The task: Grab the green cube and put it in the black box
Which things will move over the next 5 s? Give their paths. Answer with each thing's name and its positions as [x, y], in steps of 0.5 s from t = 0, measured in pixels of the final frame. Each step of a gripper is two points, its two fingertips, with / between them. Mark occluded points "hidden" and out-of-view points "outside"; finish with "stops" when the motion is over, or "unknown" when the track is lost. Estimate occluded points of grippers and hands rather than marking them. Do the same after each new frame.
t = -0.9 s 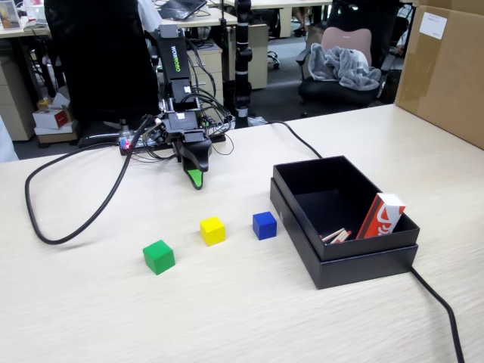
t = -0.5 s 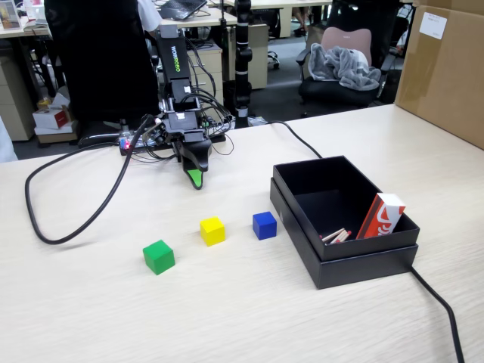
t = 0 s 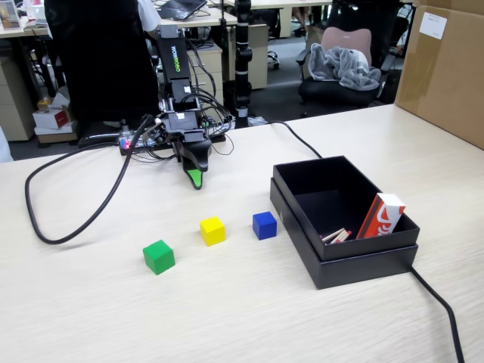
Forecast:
green cube: [159, 257] [159, 257] [159, 257] [159, 257] [159, 257] [159, 257] [158, 256] [156, 244] [189, 184] [263, 141] [312, 174]
black robot gripper: [198, 188]/[204, 171] [197, 188]/[203, 171] [185, 185]/[192, 174] [172, 181]/[180, 178] [161, 191]/[171, 195] [156, 230]/[167, 239] [152, 253]/[163, 265] [153, 244]/[162, 256] [187, 186]/[199, 195] [258, 143]/[277, 145] [306, 170]/[329, 165]

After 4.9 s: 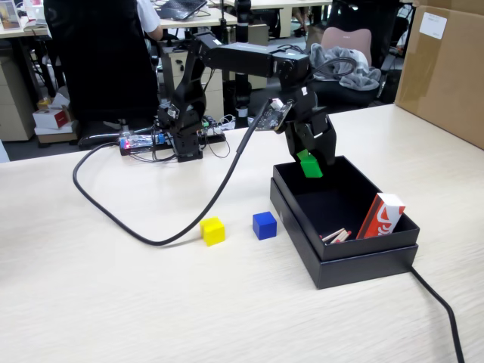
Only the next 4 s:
green cube: [312, 167] [312, 203] [314, 203] [317, 204] stops
black robot gripper: [307, 166]/[330, 164] [301, 184]/[322, 169] [257, 172]/[271, 164] [214, 161]/[221, 159] [194, 170]/[197, 163] [190, 188]/[193, 172] stops

